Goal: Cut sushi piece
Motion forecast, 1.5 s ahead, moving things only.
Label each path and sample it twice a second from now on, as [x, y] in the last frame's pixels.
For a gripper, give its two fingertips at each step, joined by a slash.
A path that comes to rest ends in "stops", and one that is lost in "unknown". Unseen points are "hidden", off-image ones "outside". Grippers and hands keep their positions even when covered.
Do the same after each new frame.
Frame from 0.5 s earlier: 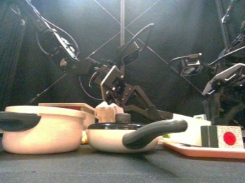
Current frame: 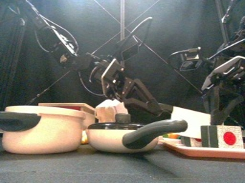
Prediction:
toy cleaver with white blade: [192, 120] [199, 99] [201, 103] [203, 108]
left gripper: [159, 115]/[162, 112] [163, 98]/[167, 93] [164, 102]/[168, 97] [165, 107]/[169, 101]
right gripper: [217, 125]/[214, 125] [224, 103]/[221, 101] [227, 107]/[224, 105] [230, 111]/[226, 109]

